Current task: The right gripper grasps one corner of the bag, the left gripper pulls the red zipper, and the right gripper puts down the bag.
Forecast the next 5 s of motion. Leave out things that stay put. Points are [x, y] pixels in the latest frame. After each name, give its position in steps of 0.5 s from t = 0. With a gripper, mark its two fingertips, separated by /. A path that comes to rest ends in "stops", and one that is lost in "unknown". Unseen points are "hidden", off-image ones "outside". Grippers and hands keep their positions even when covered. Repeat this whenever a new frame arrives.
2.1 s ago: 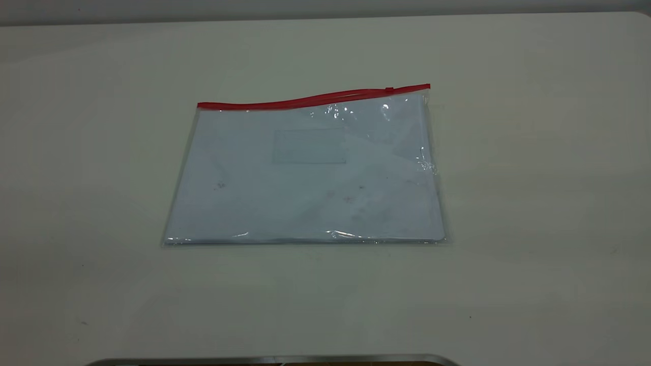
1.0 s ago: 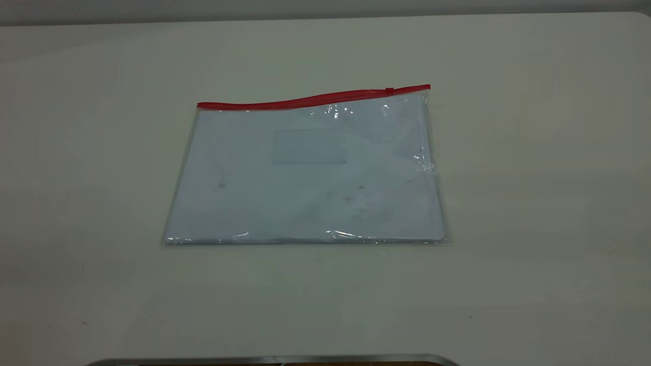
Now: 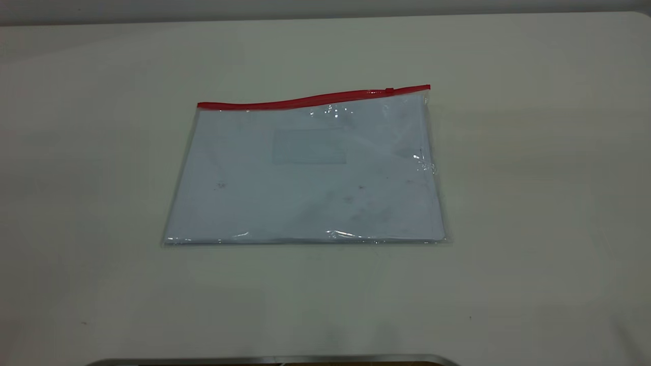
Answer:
clear plastic bag with red zipper: [308, 169] [308, 169] [308, 169] [308, 169] [308, 169] [308, 169] [308, 170] [307, 168] [307, 167] [290, 164] [260, 161]
red zipper slider: [390, 90] [390, 90] [390, 90] [390, 90] [390, 91] [390, 91] [390, 91] [382, 80] [371, 65] [353, 53] [329, 43]
robot's right gripper: outside outside [469, 42]/[500, 50] [411, 94]/[431, 97] [408, 86]/[422, 93] [417, 92]/[432, 99] [414, 95]/[430, 102] [389, 101]/[399, 108] [389, 99]/[390, 99] [395, 146]/[396, 146] [344, 72]/[345, 73]

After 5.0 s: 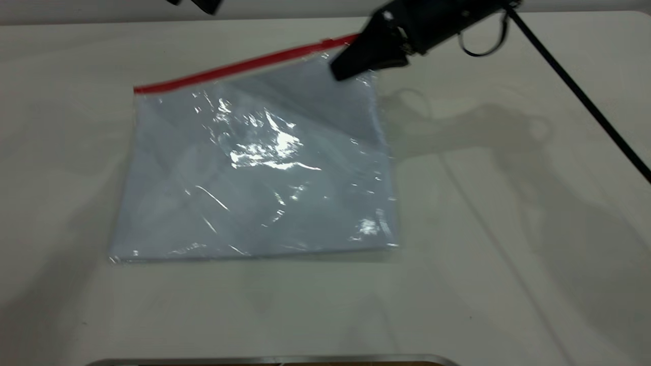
clear plastic bag with red zipper: [257, 161] [253, 156] [256, 159] [258, 159] [259, 160] [259, 160] [266, 155] [286, 142] [291, 128] [288, 123] [283, 119]
red zipper slider: [327, 43] [314, 38] [317, 42] [320, 44] [322, 45] [322, 46] [325, 43] [327, 33] [294, 29] [242, 40] [190, 53]
robot's left gripper: outside/[223, 0] [271, 0]/[291, 18] [319, 19]/[336, 32] [327, 37]/[343, 47] [328, 37]/[340, 45] [331, 40]/[336, 44] [331, 40]/[333, 42] [330, 29]/[332, 30] [295, 22]/[297, 23] [255, 37]/[256, 38] [189, 49]/[191, 50]
robot's right gripper: [337, 68]/[338, 68] [325, 65]/[326, 65] [327, 67]/[327, 67] [329, 68]/[330, 68] [330, 68]/[331, 68] [329, 67]/[330, 68] [331, 66]/[332, 66] [350, 42]/[351, 43] [357, 22]/[357, 23] [356, 19]/[356, 20] [356, 16]/[357, 17]

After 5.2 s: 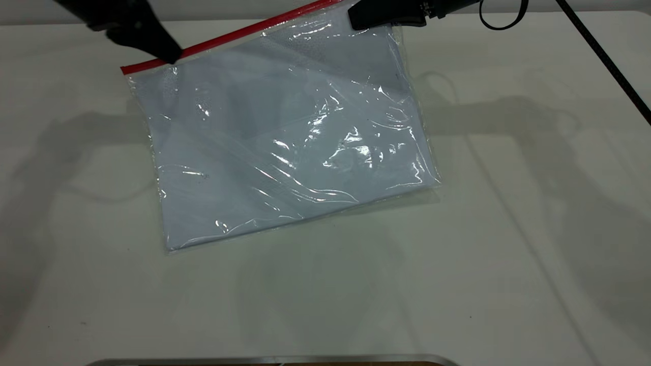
clear plastic bag with red zipper: [282, 118] [283, 117] [283, 116] [295, 128] [316, 152] stops
red zipper slider: [173, 57] [158, 61] [144, 64] [162, 74] [212, 89] stops
robot's left gripper: [171, 51]/[173, 52] [142, 53]/[144, 54] [132, 60]/[134, 61] [144, 39]/[152, 40] outside outside outside outside outside outside outside
robot's right gripper: [356, 16]/[357, 16] [357, 14]/[357, 15] [358, 14]/[359, 15] [372, 28]/[373, 29] [403, 54]/[416, 51] outside outside outside outside outside outside

